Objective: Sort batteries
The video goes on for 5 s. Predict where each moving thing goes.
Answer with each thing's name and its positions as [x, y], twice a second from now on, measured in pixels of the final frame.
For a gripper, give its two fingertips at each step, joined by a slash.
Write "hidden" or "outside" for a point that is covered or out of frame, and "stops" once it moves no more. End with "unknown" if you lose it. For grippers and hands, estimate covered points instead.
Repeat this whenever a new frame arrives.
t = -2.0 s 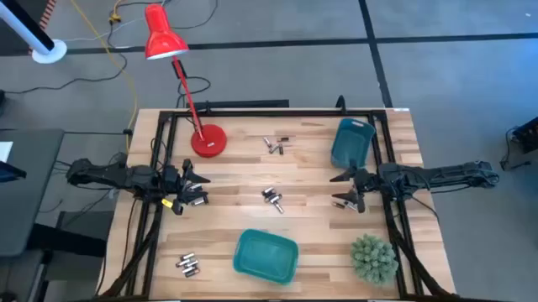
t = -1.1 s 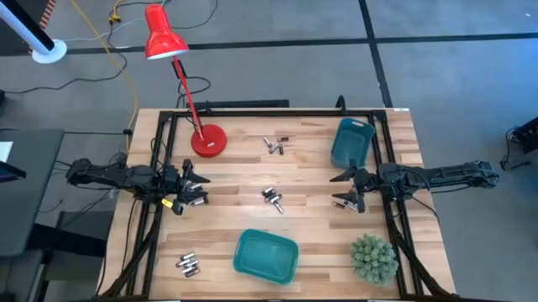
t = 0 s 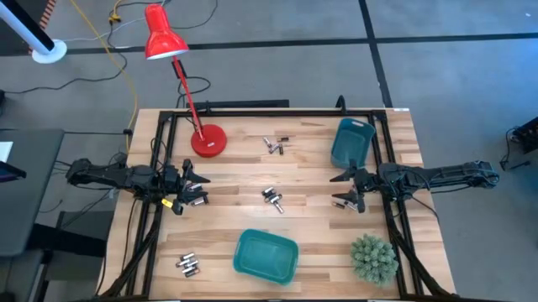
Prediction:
robot's right gripper: [332, 196]/[330, 182] [332, 196]/[330, 182] [332, 196]/[330, 182] [332, 196]/[330, 182] [332, 195]/[330, 180] [333, 187]/[331, 173] [334, 164]/[336, 152] [350, 136]/[360, 132] [355, 132]/[367, 130] [355, 135]/[366, 133] [354, 138]/[364, 136]

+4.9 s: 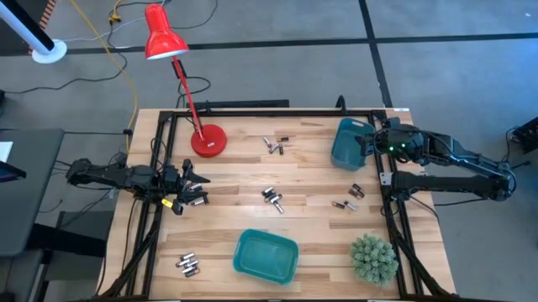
dark teal plastic bin: [352, 144] [352, 144] [352, 144] [352, 144] [352, 144] [352, 144] [350, 146] [348, 143] [348, 140] [347, 137] [344, 135]
robot's right gripper: [354, 138]/[365, 136] [354, 141]/[365, 140] [366, 148]/[380, 150] [366, 146]/[380, 148] [362, 148]/[373, 150] [361, 154]/[369, 155] [362, 156]/[363, 156] [358, 150]/[358, 150] [364, 147]/[364, 147] [360, 145]/[360, 145] [352, 144]/[352, 144]

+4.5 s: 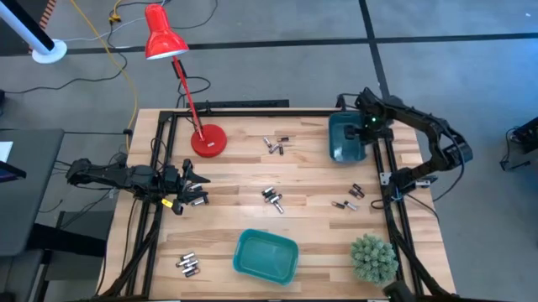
robot's left gripper: [211, 183]/[209, 194] [211, 183]/[209, 194] [211, 183]/[209, 194] [211, 183]/[209, 194] [211, 183]/[209, 194] [211, 183]/[209, 194] [211, 183]/[209, 194] [211, 183]/[209, 194] [211, 183]/[209, 191] [216, 179]/[216, 188] [240, 193]/[240, 204]
robot's right gripper: [360, 145]/[360, 145] [352, 144]/[352, 144] [351, 141]/[351, 141] [351, 141]/[352, 141] [350, 140]/[353, 140] [352, 133]/[354, 133] [344, 146]/[347, 146] [338, 182]/[340, 181] [336, 199]/[338, 197] [336, 198]/[338, 196] [342, 202]/[343, 200]

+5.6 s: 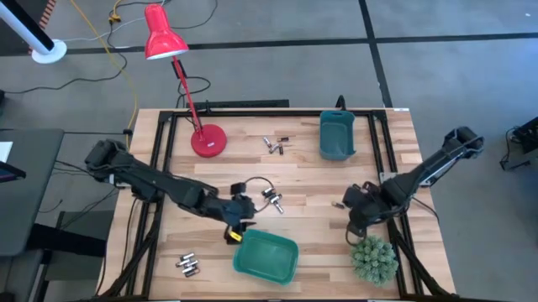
green plastic bin: [266, 256] [266, 256] [266, 256] [266, 256] [266, 256] [266, 256] [267, 258] [271, 237] [268, 184] [266, 131] [272, 114]
robot's left gripper: [258, 212]/[257, 223] [264, 217]/[263, 228] [262, 224]/[261, 235] [268, 228]/[266, 239] [270, 228]/[269, 239] [264, 235]/[264, 240] [261, 240]/[261, 240] [261, 218]/[261, 218] [262, 167]/[262, 167] [253, 117]/[253, 117] [266, 101]/[266, 101]
robot's right gripper: [351, 214]/[352, 212] [343, 219]/[343, 217] [343, 219]/[343, 217] [342, 218]/[342, 216] [341, 219]/[341, 217] [340, 220]/[341, 217] [340, 220]/[340, 218] [339, 220]/[340, 218] [341, 199]/[343, 198] [337, 180]/[338, 180] [328, 170]/[329, 170]

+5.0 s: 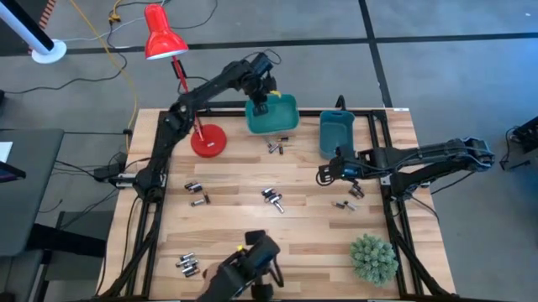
green plastic bin: [272, 114] [272, 116] [272, 134] [272, 139] [274, 145] [277, 151] [274, 140] [272, 125] [265, 131] [262, 134] [263, 135]
silver battery: [266, 141] [266, 141] [267, 162] [273, 180] [274, 184] stops
silver battery: [274, 148] [274, 148] [277, 164] [286, 180] [293, 195] [300, 210] [307, 223] [313, 232] [316, 240] [317, 244] [318, 245]
black and copper battery: [281, 149] [281, 149] [285, 163] [291, 163] [298, 171] [304, 181] [316, 201] [336, 233] [346, 251] [350, 258] [350, 258]
black and copper battery: [283, 139] [283, 139] [285, 155] [286, 157] [292, 160] [299, 163] [304, 167] [303, 173] stops
robot's left gripper: [266, 101]/[266, 101] [267, 103]/[267, 103] [265, 127]/[265, 127] [257, 138]/[257, 138] [250, 134]/[250, 134] [276, 142]/[276, 142] [260, 134]/[260, 134] [255, 125]/[255, 125] [246, 134]/[247, 134] [242, 135]/[247, 137] [240, 132]/[247, 135]
robot's right gripper: [328, 170]/[329, 170] [328, 170]/[329, 170] [327, 172]/[328, 172] [327, 182]/[328, 182] [328, 192]/[329, 191] [328, 190]/[328, 189] [326, 188]/[327, 188] [325, 188]/[326, 188] [325, 189]/[326, 189] stops

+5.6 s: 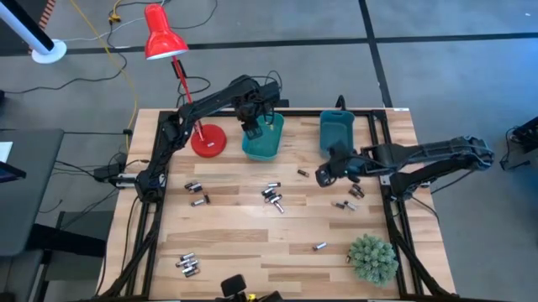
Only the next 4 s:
robot's left gripper: [243, 121]/[246, 127] [231, 131]/[232, 137] [237, 141]/[238, 147] [240, 145]/[241, 150] [243, 148]/[245, 153] [246, 136]/[247, 141] [245, 111]/[246, 118] [227, 132]/[229, 139] [227, 132]/[229, 139]
robot's right gripper: [320, 167]/[321, 167] [321, 164]/[321, 163] [321, 161]/[322, 160] [321, 161]/[322, 160] [322, 161]/[323, 161] [322, 154]/[323, 153] [327, 142]/[331, 141] [341, 132]/[348, 132] [348, 136]/[359, 137]

